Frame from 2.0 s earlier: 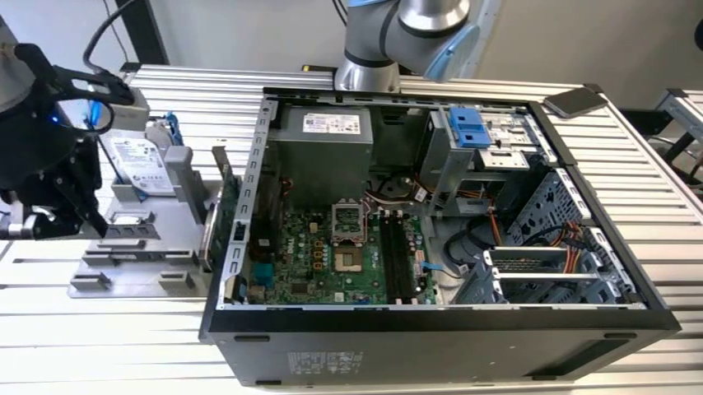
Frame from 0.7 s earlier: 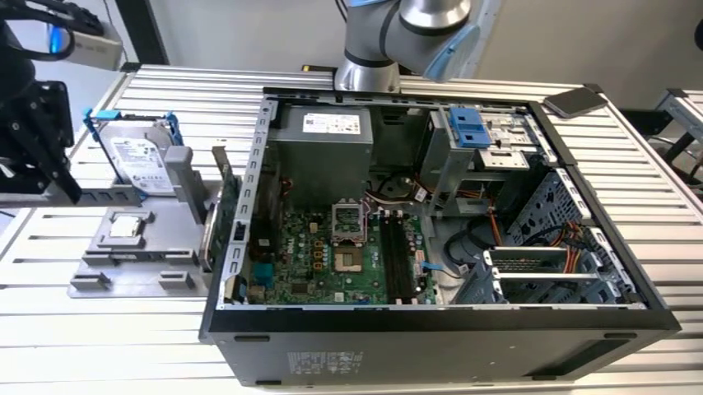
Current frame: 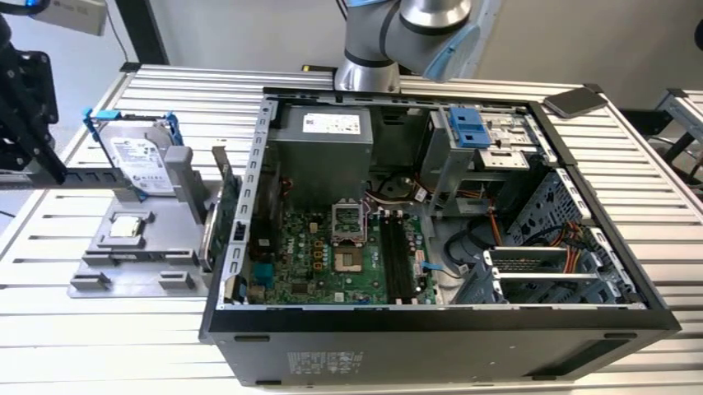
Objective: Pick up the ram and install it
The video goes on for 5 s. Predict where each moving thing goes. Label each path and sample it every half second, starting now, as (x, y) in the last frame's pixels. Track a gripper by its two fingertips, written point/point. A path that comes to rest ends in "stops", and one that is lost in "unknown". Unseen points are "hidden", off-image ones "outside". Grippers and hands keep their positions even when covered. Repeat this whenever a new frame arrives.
RAM stick: (45, 179) (42, 173) (50, 169) (76, 169) (101, 170) (127, 170) (153, 170) (174, 171) (195, 172) (216, 172) (237, 172)
gripper: (51, 174)/(51, 174) (47, 168)/(47, 168) (60, 168)/(60, 168) (86, 168)/(86, 168) (113, 169)/(113, 169) (140, 169)/(140, 169) (163, 170)/(163, 170) (183, 170)/(183, 170) (205, 170)/(205, 170) (227, 171)/(227, 171) (247, 171)/(247, 171)

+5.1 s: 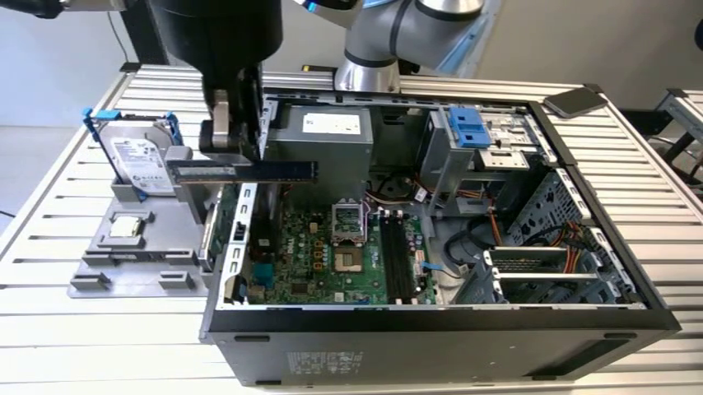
RAM stick: (242, 172) (262, 172) (280, 172) (297, 172) (316, 172) (336, 172) (351, 172) (364, 172) (377, 173) (391, 173) (403, 173)
gripper: (252, 171)/(252, 171) (271, 171)/(271, 171) (289, 172)/(289, 172) (307, 172)/(307, 172) (325, 172)/(325, 172) (343, 173)/(343, 173) (358, 173)/(358, 173) (372, 173)/(372, 173) (385, 173)/(385, 173) (397, 174)/(397, 174) (407, 174)/(407, 174)

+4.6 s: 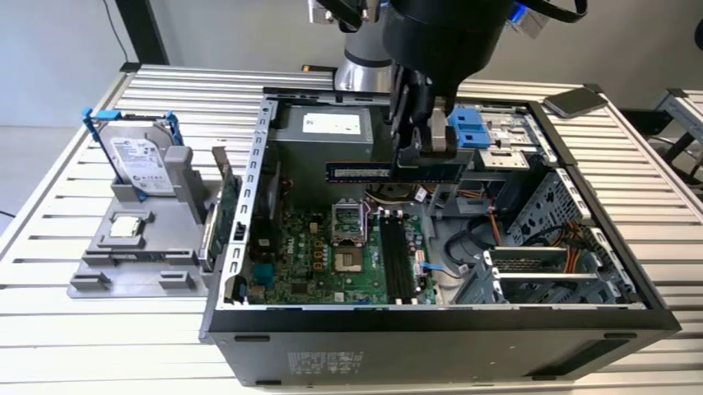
RAM stick: (394, 173) (405, 173) (413, 173) (420, 173) (422, 173) (422, 170) (422, 165) (421, 161) (421, 155) (421, 150) (421, 147)
gripper: (399, 174)/(399, 174) (409, 174)/(409, 174) (420, 174)/(420, 174) (423, 174)/(423, 174) (425, 173)/(425, 173) (426, 173)/(426, 173) (425, 172)/(425, 172) (424, 164)/(424, 164) (423, 155)/(423, 155) (422, 150)/(422, 150) (422, 147)/(422, 147)

